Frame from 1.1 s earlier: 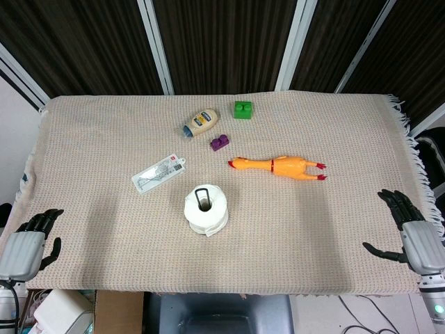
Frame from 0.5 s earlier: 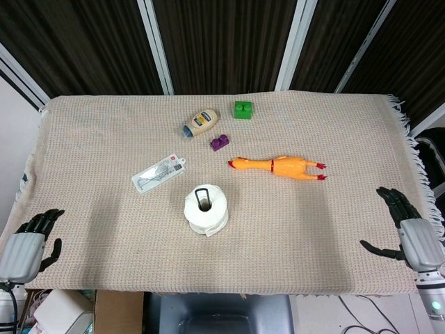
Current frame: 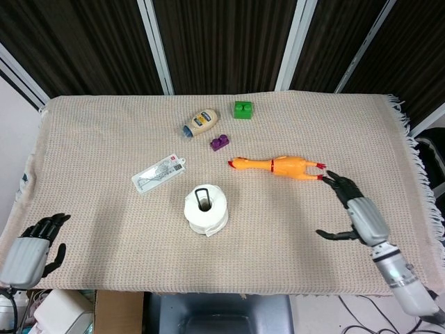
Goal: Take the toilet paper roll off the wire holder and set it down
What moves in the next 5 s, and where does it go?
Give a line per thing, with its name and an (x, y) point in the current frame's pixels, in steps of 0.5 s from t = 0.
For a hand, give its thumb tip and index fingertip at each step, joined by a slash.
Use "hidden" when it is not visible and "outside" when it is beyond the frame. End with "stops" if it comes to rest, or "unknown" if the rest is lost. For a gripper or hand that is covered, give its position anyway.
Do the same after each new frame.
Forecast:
white toilet paper roll: (207, 210) (207, 210) (207, 210) (205, 211) (200, 212) (196, 212) (191, 211) (190, 210) (219, 208) (265, 213) (280, 217)
black wire holder: (206, 211) (206, 211) (206, 211) (205, 211) (200, 214) (197, 216) (194, 222) (191, 228) stops
left robot hand: (63, 244)/(70, 216) (63, 248)/(70, 220) (65, 251)/(74, 223) (69, 254)/(79, 226) (75, 259)/(88, 232) (77, 260)/(89, 233) stops
right robot hand: (316, 231)/(322, 178) (246, 231)/(241, 180) (225, 231)/(220, 183) (217, 226)/(213, 181) (209, 231)/(202, 187) (206, 230)/(202, 189) (204, 233)/(199, 186) (208, 236)/(199, 178) (238, 237)/(229, 173) (278, 238)/(274, 186) (288, 238)/(285, 192)

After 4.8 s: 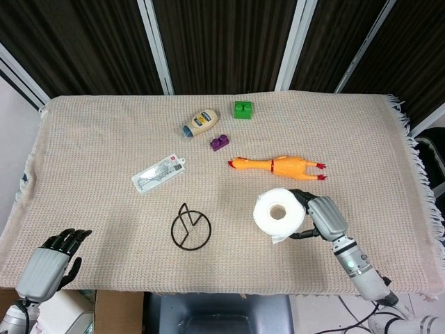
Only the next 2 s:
white toilet paper roll: (279, 214) (282, 222) stops
left robot hand: (79, 258)/(92, 231) (79, 259)/(91, 232) (76, 256)/(88, 229) (75, 253)/(86, 226) (74, 250)/(84, 223)
right robot hand: (289, 236)/(286, 191) (286, 242)/(282, 193) (326, 237)/(334, 185) (356, 235)/(372, 182) (364, 236)/(382, 186)

